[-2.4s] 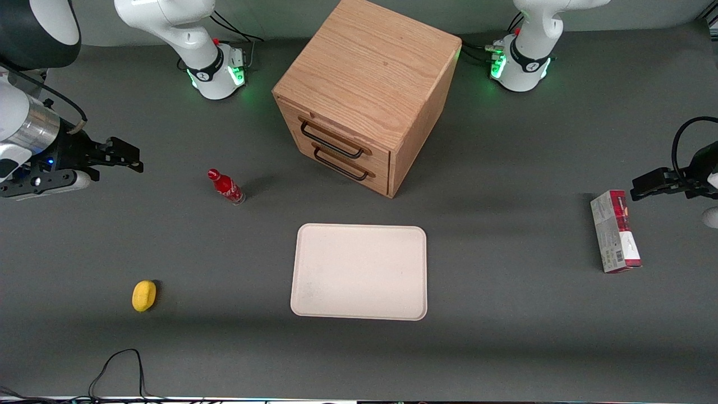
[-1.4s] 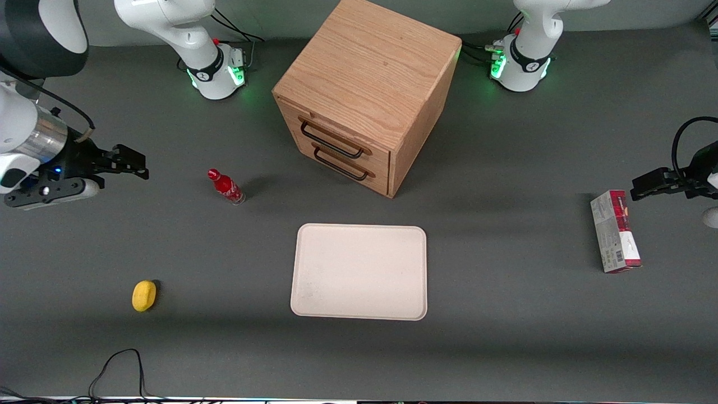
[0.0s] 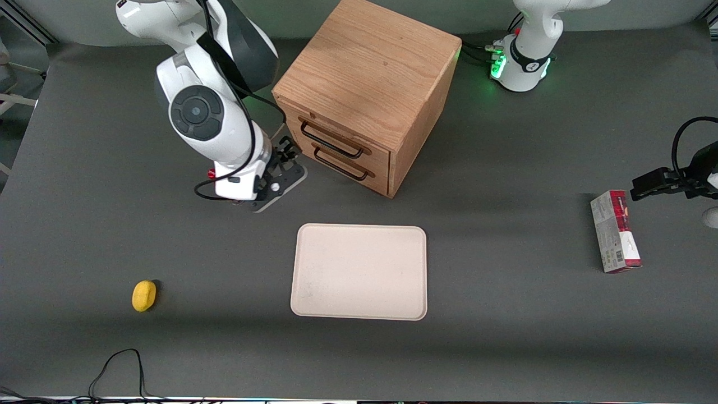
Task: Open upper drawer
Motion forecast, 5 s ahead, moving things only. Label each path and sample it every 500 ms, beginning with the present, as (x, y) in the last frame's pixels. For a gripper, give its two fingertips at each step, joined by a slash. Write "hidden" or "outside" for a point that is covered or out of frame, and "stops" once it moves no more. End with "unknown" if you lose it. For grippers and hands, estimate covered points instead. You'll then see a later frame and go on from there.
wooden upper drawer with black handle: (358, 101) (358, 101) (358, 101) (358, 101) (358, 101) (358, 101) (356, 104) (353, 109) (346, 120) (339, 131) (331, 142)
gripper: (262, 185)/(293, 162) (292, 180)/(314, 151) (300, 176)/(321, 147) (304, 172)/(324, 144) (307, 170)/(326, 142) (309, 168)/(329, 140) (310, 169)/(329, 141) (303, 179)/(323, 152) (292, 191)/(313, 165) (288, 205)/(309, 178) (280, 217)/(301, 191)

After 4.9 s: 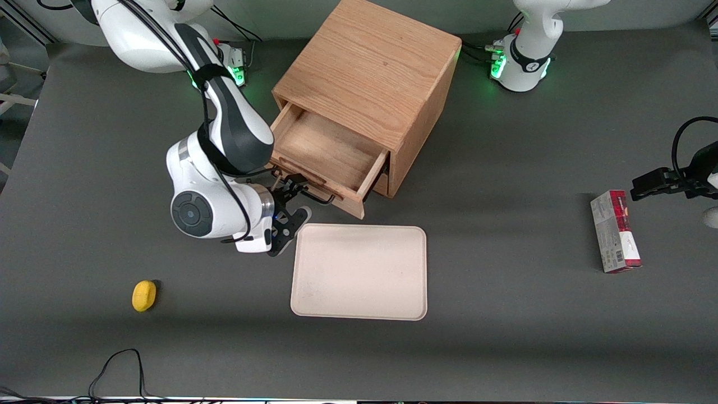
wooden upper drawer with black handle: (333, 139) (326, 150) (321, 159) (315, 168) (311, 175) stops
gripper: (283, 214)/(304, 188) (272, 226)/(294, 200) (267, 238)/(289, 212) (264, 248)/(287, 222) (255, 259)/(279, 234) (248, 264)/(272, 239) (238, 270)/(263, 245) (198, 256)/(227, 228) (141, 204)/(180, 185) (104, 173)/(141, 162) (101, 173)/(139, 164)

